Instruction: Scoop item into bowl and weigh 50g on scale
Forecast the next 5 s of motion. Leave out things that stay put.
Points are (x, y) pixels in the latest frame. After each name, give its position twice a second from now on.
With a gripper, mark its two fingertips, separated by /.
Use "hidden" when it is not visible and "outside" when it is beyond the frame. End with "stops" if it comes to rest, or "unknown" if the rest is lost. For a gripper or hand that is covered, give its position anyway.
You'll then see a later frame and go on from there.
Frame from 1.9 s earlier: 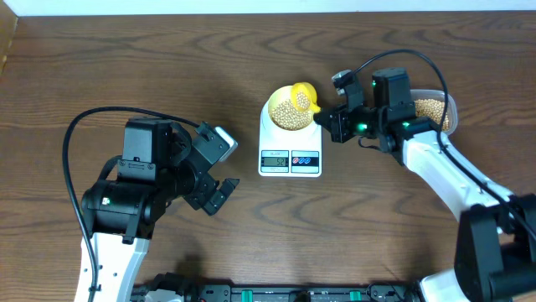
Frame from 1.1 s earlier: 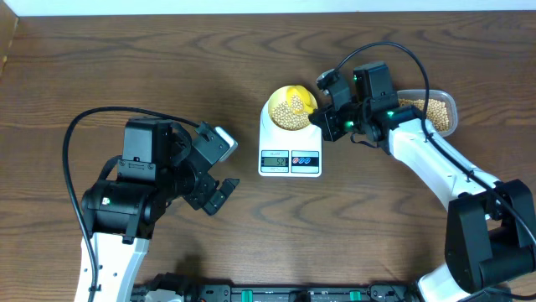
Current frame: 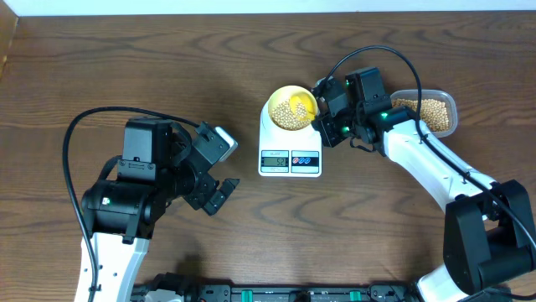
yellow scoop: (306, 106) (307, 104) (303, 106) (298, 109) (293, 110) (298, 104) (300, 99) (296, 102) (296, 105) stops
robot's right gripper: (314, 124)/(314, 124) (316, 120)/(316, 120) (311, 124)/(311, 124) (305, 128)/(305, 128) (301, 130)/(301, 130) (308, 117)/(308, 117) (311, 116)/(311, 116) (304, 124)/(304, 124) (307, 123)/(307, 123) (307, 125)/(307, 125) (305, 130)/(305, 130)

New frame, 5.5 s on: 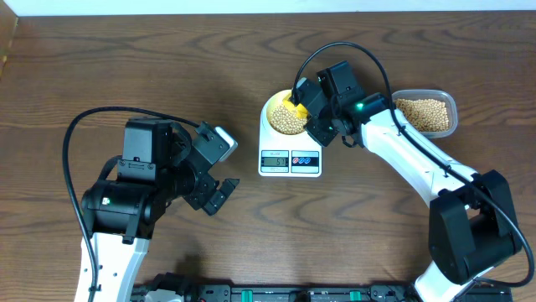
yellow scoop: (296, 107) (297, 108) (297, 109) (297, 110) (292, 115) (287, 119) (308, 111) (335, 102) (365, 96) (408, 106) hidden
robot's right gripper: (310, 122)/(310, 122) (305, 126)/(305, 126) (304, 128)/(304, 128) (311, 125)/(311, 125) (307, 131)/(307, 131) (299, 134)/(299, 134) (304, 131)/(304, 131) (318, 119)/(318, 119) (381, 115)/(381, 115) (432, 128)/(432, 128) (433, 123)/(433, 123)

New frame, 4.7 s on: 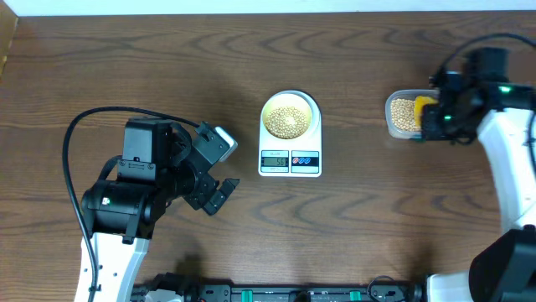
yellow scoop: (425, 110) hidden (362, 83) (294, 108) (296, 109) hidden hidden hidden (283, 116) (290, 109) (296, 101)
robot's right gripper: (427, 128)/(427, 128) (443, 120)/(443, 120) (355, 95)/(355, 95) (302, 127)/(302, 127) (312, 119)/(312, 119) (312, 116)/(312, 116) (308, 120)/(308, 120) (300, 130)/(300, 130) (298, 128)/(298, 128) (304, 125)/(304, 125) (313, 112)/(313, 112)

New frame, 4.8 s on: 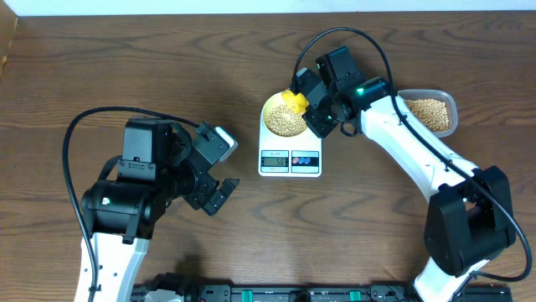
yellow scoop: (296, 102) (296, 101) (294, 106) (289, 112) (291, 110) (314, 102) (345, 96) (407, 96) (446, 98) hidden (307, 46)
robot's right gripper: (310, 116)/(310, 116) (315, 109)/(315, 109) (309, 120)/(309, 120) (304, 125)/(304, 125) (304, 124)/(304, 124) (312, 115)/(312, 115) (357, 113)/(357, 113) (411, 116)/(411, 116) (444, 124)/(444, 124) (423, 124)/(423, 124) (345, 45)/(345, 45)

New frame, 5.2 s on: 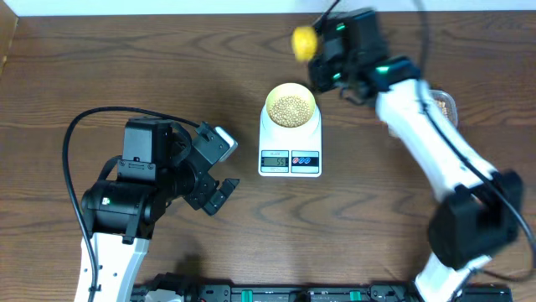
yellow scoop: (307, 46) (277, 80) (277, 69) (332, 102) (382, 108) (421, 113) (421, 114) (420, 117) (422, 120) (420, 112) (380, 104)
robot's right gripper: (308, 71)/(308, 71) (288, 102)/(288, 102) (292, 93)/(292, 93) (345, 125)/(345, 125) (422, 122)/(422, 122) (416, 134)/(416, 134) (416, 127)/(421, 129) (417, 127)/(420, 128) (426, 122)/(426, 122) (420, 124)/(420, 124) (381, 102)/(381, 102)

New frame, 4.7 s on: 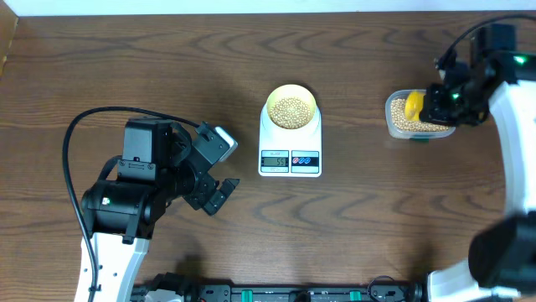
yellow scoop: (417, 107) (355, 102) (299, 98) (293, 102) (288, 105) (284, 108) (288, 110) (304, 106) (320, 104) hidden hidden
robot's right gripper: (421, 114)/(421, 114) (340, 109)/(340, 109) (313, 108)/(313, 108) (308, 111)/(308, 111) (301, 116)/(301, 116) (300, 125)/(300, 125) (308, 119)/(308, 119) (316, 116)/(316, 116) (367, 108)/(367, 108) (435, 115)/(435, 115) (439, 116)/(439, 116)

